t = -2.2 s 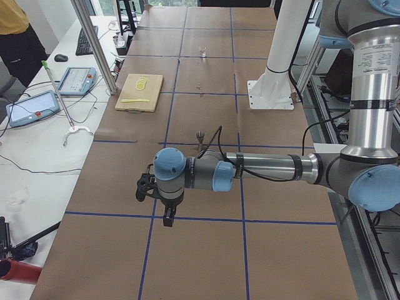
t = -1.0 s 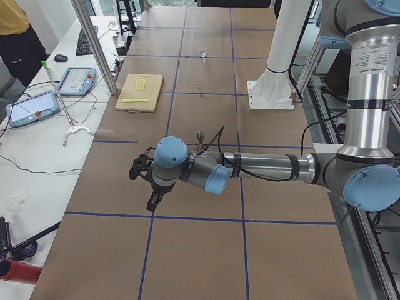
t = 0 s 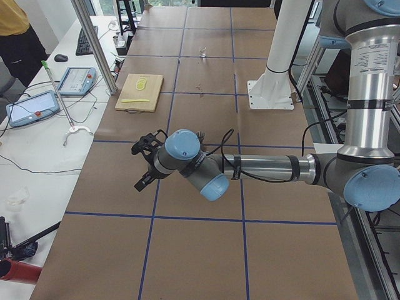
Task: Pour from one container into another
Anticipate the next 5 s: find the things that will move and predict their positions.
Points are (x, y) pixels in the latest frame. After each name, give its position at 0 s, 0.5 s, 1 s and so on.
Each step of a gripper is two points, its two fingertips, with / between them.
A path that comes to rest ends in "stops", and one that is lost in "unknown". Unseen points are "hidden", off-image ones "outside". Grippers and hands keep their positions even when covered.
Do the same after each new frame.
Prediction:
robot's left gripper: (140, 185)/(157, 170) (146, 156)/(161, 142) (165, 124)/(173, 109) (180, 120)/(184, 105) (184, 132)/(184, 117) (189, 135)/(189, 121) (193, 139)/(194, 126) (194, 142)/(195, 129) (195, 145)/(196, 132) (195, 148)/(197, 135) (196, 149)/(197, 137)

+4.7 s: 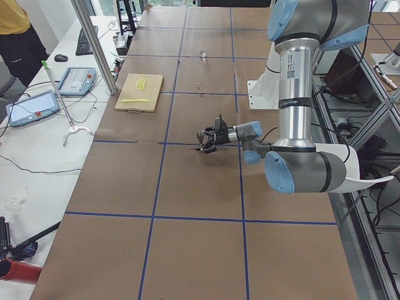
steel jigger: (200, 141) (200, 140) (199, 140) (199, 137) (198, 127) (196, 104) (194, 80) hidden hidden hidden hidden
robot's left gripper: (196, 149)/(197, 136) (196, 149)/(197, 137) (195, 145)/(196, 141) (195, 143)/(195, 140) (195, 132)/(196, 129) (197, 108)/(199, 105) (191, 80)/(194, 78) (183, 62)/(187, 62) (187, 57)/(191, 57) stops
robot's right gripper: (194, 7)/(192, 3) (194, 7)/(192, 2) (194, 7)/(192, 2) (194, 7)/(192, 2) (194, 7)/(192, 2) (195, 8)/(193, 3) (195, 8)/(193, 3) (194, 8)/(192, 3) (194, 7)/(192, 3) (195, 6)/(194, 2) (196, 12)/(197, 9)

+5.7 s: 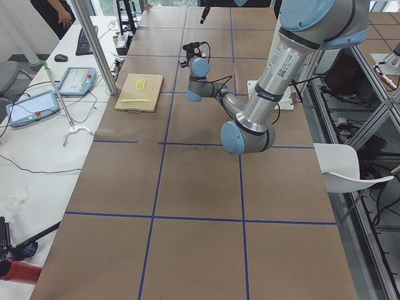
robot's right gripper: (203, 31)/(205, 28) (204, 42)/(206, 37) (205, 48)/(205, 42) (204, 53)/(205, 46) (204, 56)/(205, 49) (203, 58)/(204, 50) (202, 57)/(203, 50) (201, 56)/(202, 49) (200, 57)/(201, 50) stops

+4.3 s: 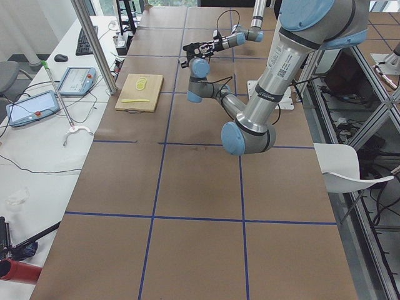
small clear glass cup: (202, 52) (202, 50) (201, 48) (200, 47) (199, 46) (197, 45) (195, 43) (193, 42) (191, 40) stops
robot's right gripper: (199, 57)/(201, 50) (199, 55)/(200, 52) (197, 53)/(198, 49) (196, 48)/(196, 45) (196, 45)/(196, 42) (194, 48)/(194, 43) (187, 50)/(186, 45) (186, 45)/(185, 40) stops

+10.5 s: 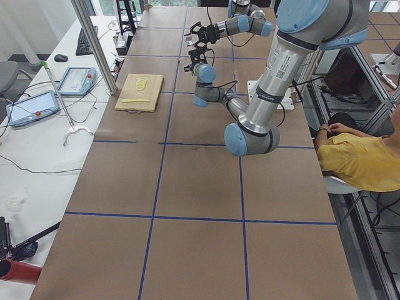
small clear glass cup: (189, 41) (189, 41) (189, 41) (189, 41) (189, 41) (190, 40) (190, 40) (192, 38) (193, 35) stops
robot's right gripper: (186, 45)/(184, 36) (186, 46)/(184, 37) (187, 46)/(184, 37) (186, 46)/(184, 37) (186, 46)/(184, 37) (186, 46)/(184, 37) (187, 45)/(184, 36) (189, 45)/(186, 36) (190, 41)/(188, 33) (189, 38)/(188, 32) (188, 37)/(187, 32)

